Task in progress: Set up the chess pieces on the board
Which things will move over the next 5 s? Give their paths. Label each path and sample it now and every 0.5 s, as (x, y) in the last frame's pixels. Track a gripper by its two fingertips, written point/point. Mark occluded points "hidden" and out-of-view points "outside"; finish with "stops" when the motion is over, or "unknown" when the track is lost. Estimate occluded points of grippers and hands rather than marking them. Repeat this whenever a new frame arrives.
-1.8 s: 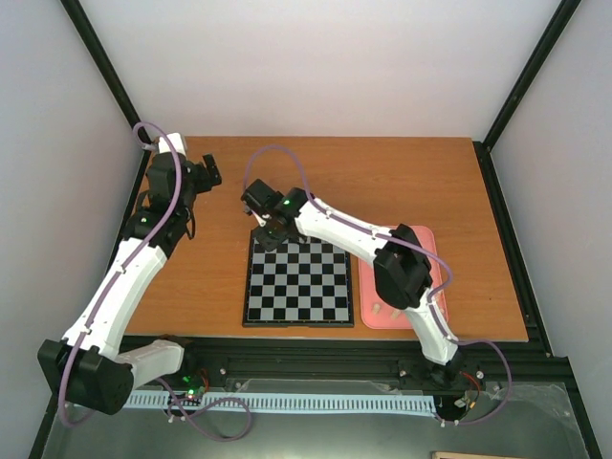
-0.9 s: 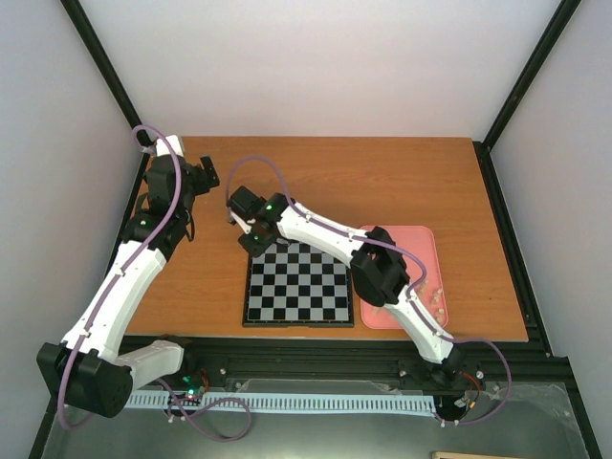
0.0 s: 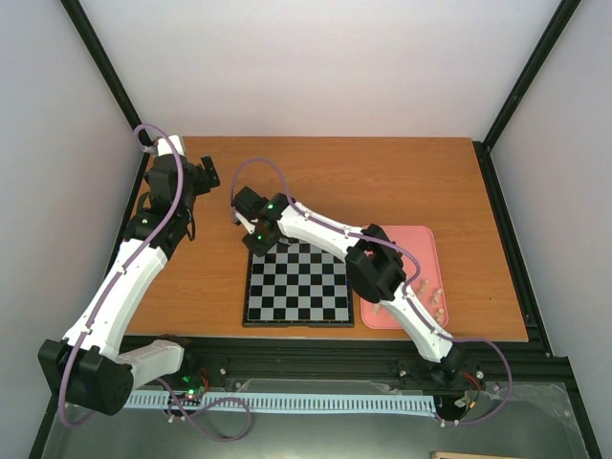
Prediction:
robot's right gripper: (258, 247)/(261, 245) (257, 250)/(261, 245) (258, 252)/(264, 246) (265, 243)/(278, 231) (357, 237)/(375, 232) (369, 240)/(382, 238) (369, 245)/(379, 243) (372, 246)/(376, 245) (369, 234)/(372, 233) (288, 235)/(291, 234) (271, 239)/(273, 237)

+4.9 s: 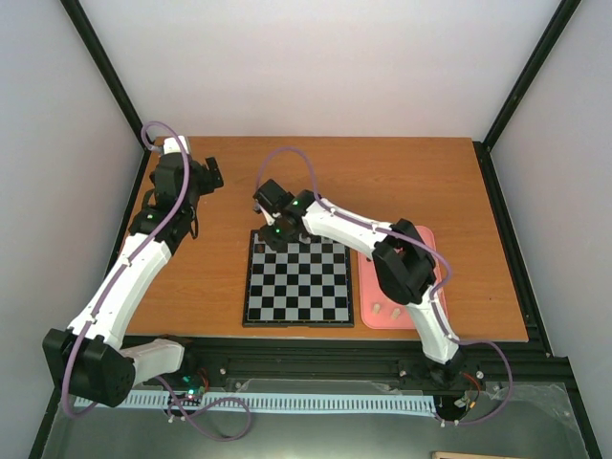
robot's right gripper: (273, 240)/(275, 238) (268, 245)/(271, 243) (268, 247)/(270, 246) (267, 248)/(271, 245) (266, 248)/(270, 245) (266, 248)/(270, 245) (268, 246)/(271, 244) (267, 247)/(272, 243) (267, 252)/(274, 247) (277, 244)/(289, 234) (358, 244)/(374, 240)

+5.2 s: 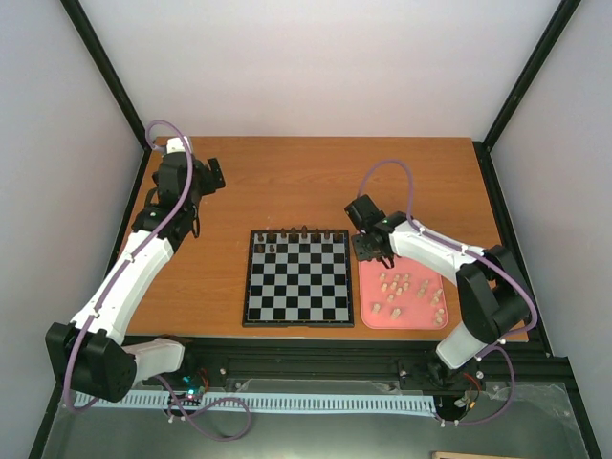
dark brown pawn: (369, 257) hidden hidden hidden hidden hidden hidden hidden hidden hidden (282, 248)
robot's right gripper: (363, 249)/(379, 245) (363, 257)/(375, 254) (367, 256)/(374, 254) (369, 255)/(373, 254) (311, 236)/(315, 234) (284, 240)/(288, 238) (281, 248)/(284, 246) (279, 248)/(283, 245) (279, 247)/(284, 244) (279, 250)/(287, 244) (284, 241)/(297, 233)

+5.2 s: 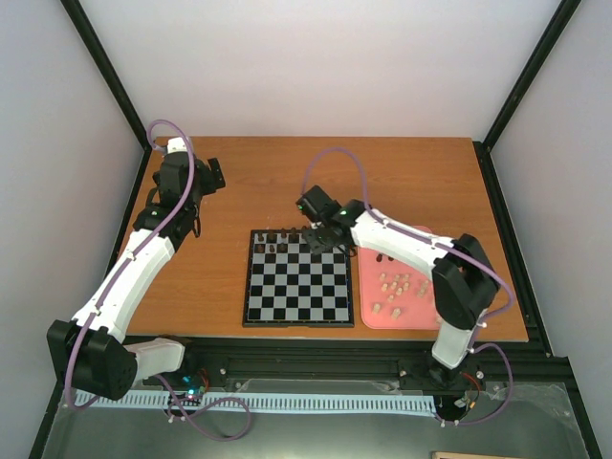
robot's right gripper: (313, 241)/(328, 234) (366, 253)/(382, 250) (372, 257)/(385, 255) (375, 256)/(383, 255) (377, 256)/(380, 255) (332, 231)/(335, 230) (295, 236)/(298, 235) (292, 244)/(295, 243) stops

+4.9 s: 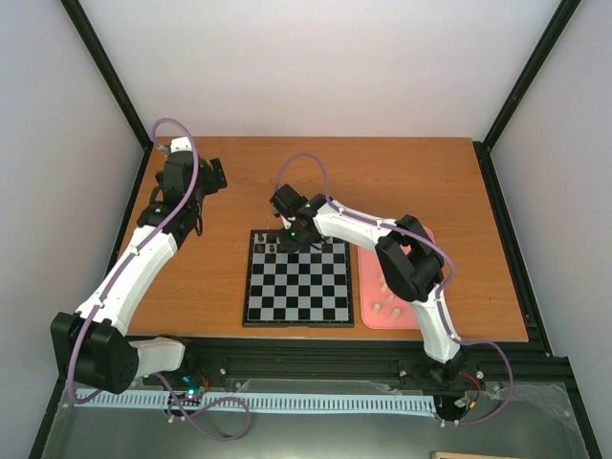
robot's right gripper: (291, 245)/(294, 243) (290, 252)/(297, 249) (307, 240)/(323, 231) (374, 253)/(392, 250) (375, 249)/(391, 247) (377, 251)/(390, 249) (380, 250)/(384, 249) (339, 231)/(342, 230) (309, 242)/(312, 241) (304, 248)/(307, 246) (303, 248)/(306, 246)

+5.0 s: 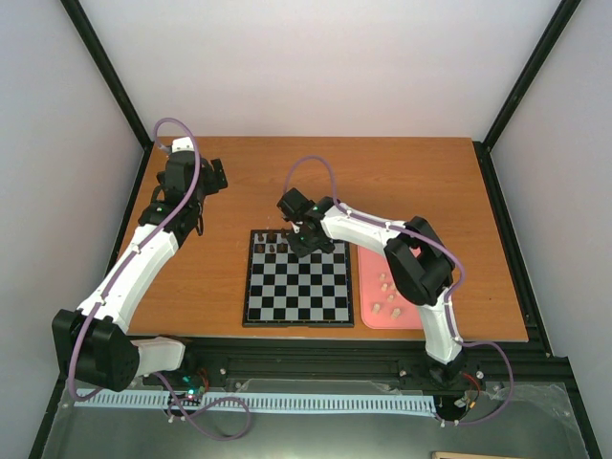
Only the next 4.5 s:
robot's right gripper: (303, 248)/(306, 246) (303, 248)/(307, 246) (300, 249)/(308, 245) (306, 237)/(326, 226) (342, 244)/(376, 231) (381, 239)/(404, 237) (386, 240)/(400, 240) (389, 243)/(399, 243) (392, 243)/(395, 243) (333, 227)/(336, 226)

